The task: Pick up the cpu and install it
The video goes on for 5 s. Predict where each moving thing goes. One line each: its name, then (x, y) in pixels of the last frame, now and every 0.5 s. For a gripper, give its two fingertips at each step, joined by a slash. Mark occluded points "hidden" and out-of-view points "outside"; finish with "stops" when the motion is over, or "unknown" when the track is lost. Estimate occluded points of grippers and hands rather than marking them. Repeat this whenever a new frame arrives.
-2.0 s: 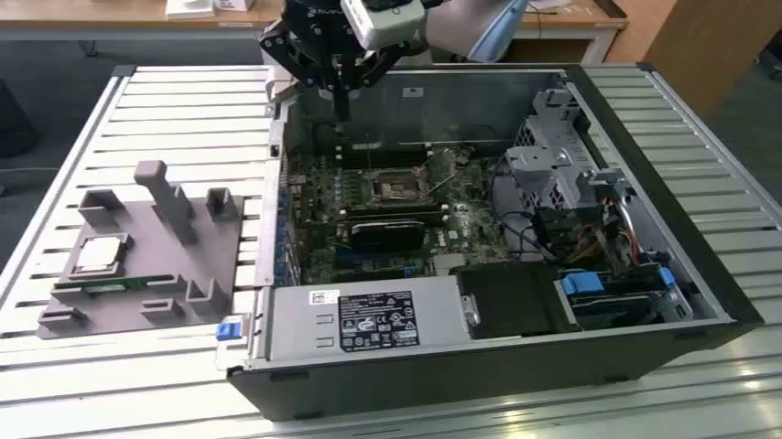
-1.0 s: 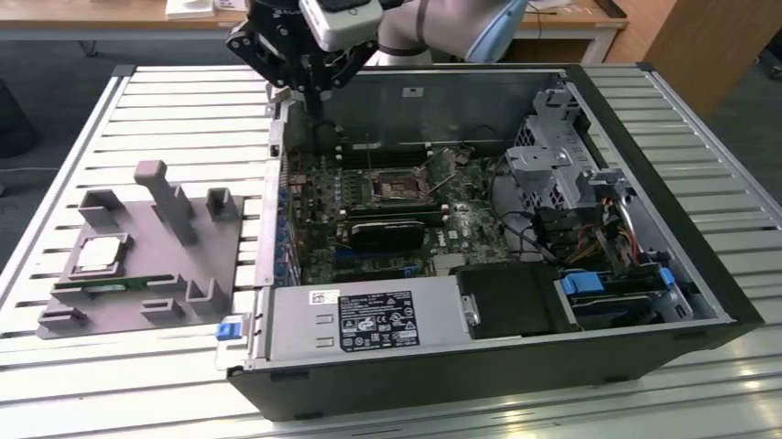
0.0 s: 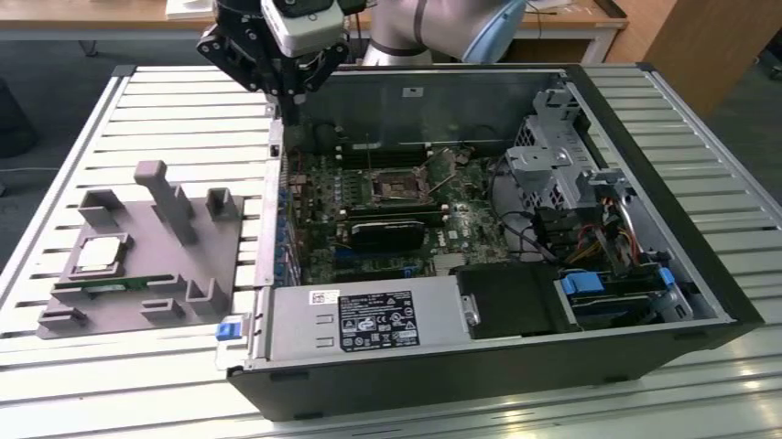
gripper: (296, 129)/(295, 129) (291, 128)/(290, 128) (279, 129)/(278, 129) (267, 129)/(267, 129) (257, 130)/(257, 130) (249, 130)/(248, 130) (241, 131)/(240, 131) (234, 131)/(233, 131) (226, 131)/(225, 131) (219, 132)/(218, 132) (211, 132)/(211, 132)

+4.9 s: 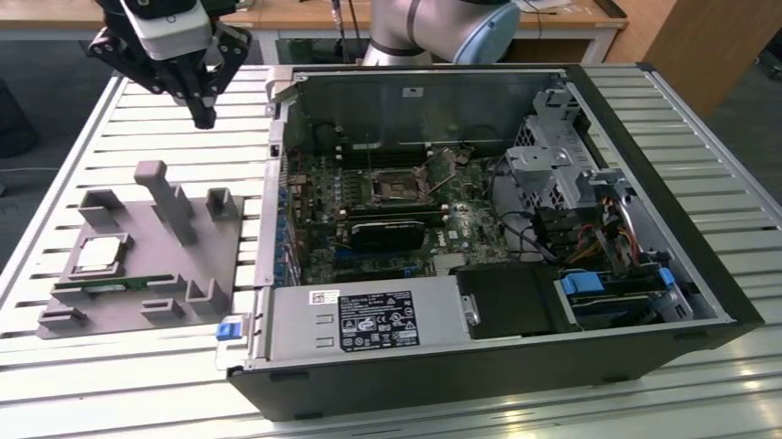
gripper: (213, 132)/(212, 132) (205, 132)/(205, 132) (198, 133)/(197, 133) (191, 133)/(190, 133) (183, 133)/(183, 133) (176, 134)/(175, 134) (169, 134)/(168, 134) (162, 134)/(162, 134) (154, 134)/(154, 134) (147, 135)/(146, 135) (139, 135)/(139, 135)

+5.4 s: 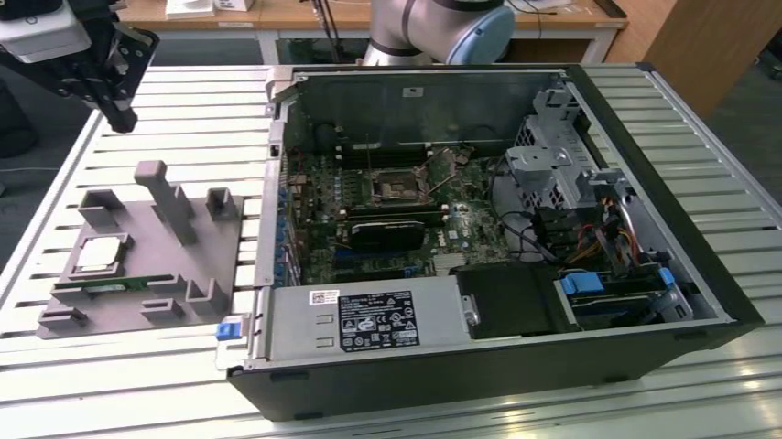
gripper: (133, 135)/(133, 135) (126, 136)/(125, 136) (118, 136)/(118, 136) (111, 136)/(110, 136) (103, 137)/(103, 137) (95, 137)/(94, 137) (87, 137)/(87, 137) (79, 138)/(79, 138) (71, 138)/(70, 138) (62, 138)/(62, 138) (54, 139)/(53, 139)

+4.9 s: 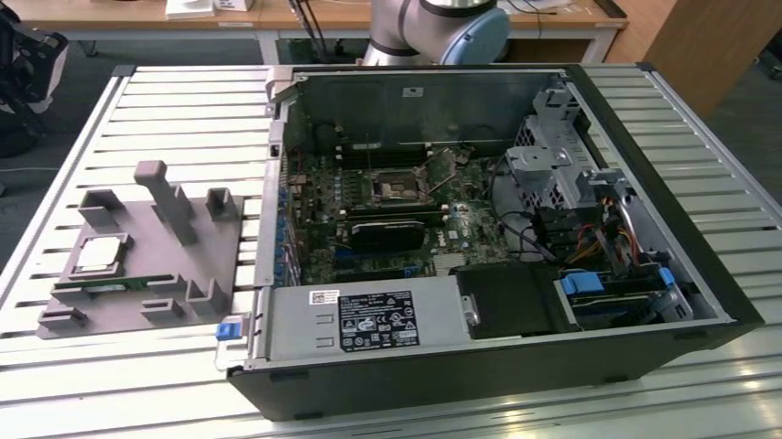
gripper: (56, 139)/(55, 139) (46, 139)/(46, 139) (33, 140)/(33, 140) (20, 140)/(19, 140) (9, 141)/(8, 141) (3, 142)/(2, 142) outside outside (2, 148)/(2, 148) (6, 152)/(5, 152) (9, 155)/(9, 155)

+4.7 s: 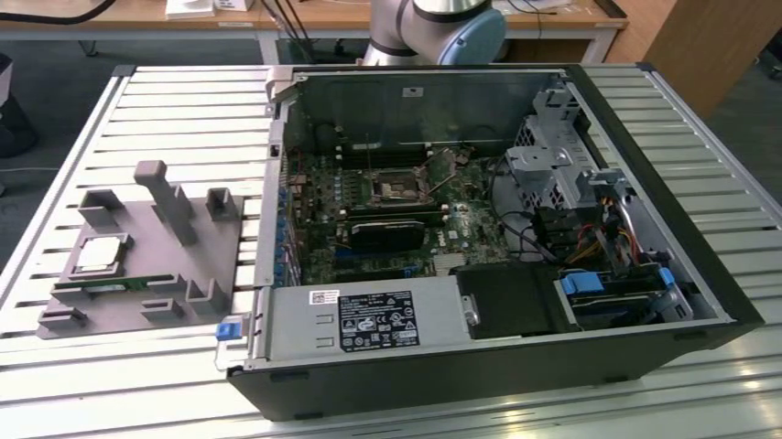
gripper: (7, 153)/(6, 153) (10, 157)/(10, 157) (13, 160)/(13, 160) (17, 164)/(16, 164) (20, 166)/(19, 166) (22, 169)/(22, 169) (29, 173)/(23, 173) (43, 175)/(13, 176) (51, 177)/(8, 177) (62, 180)/(3, 181) (68, 185)/(5, 185)

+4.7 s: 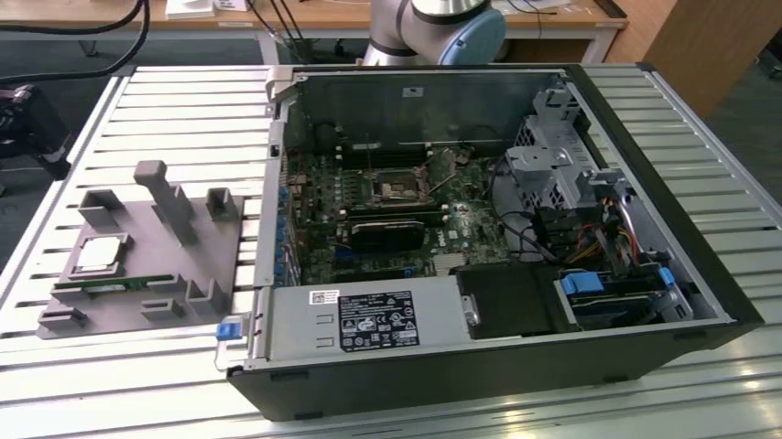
gripper: (65, 182)/(2, 182) (69, 186)/(7, 187) (72, 189)/(10, 190) (74, 192)/(13, 193) (76, 194)/(15, 195) (78, 197)/(17, 197) (80, 199)/(19, 200) (83, 203)/(23, 204) (85, 209)/(26, 210) (89, 215)/(30, 216) (91, 219)/(32, 221)

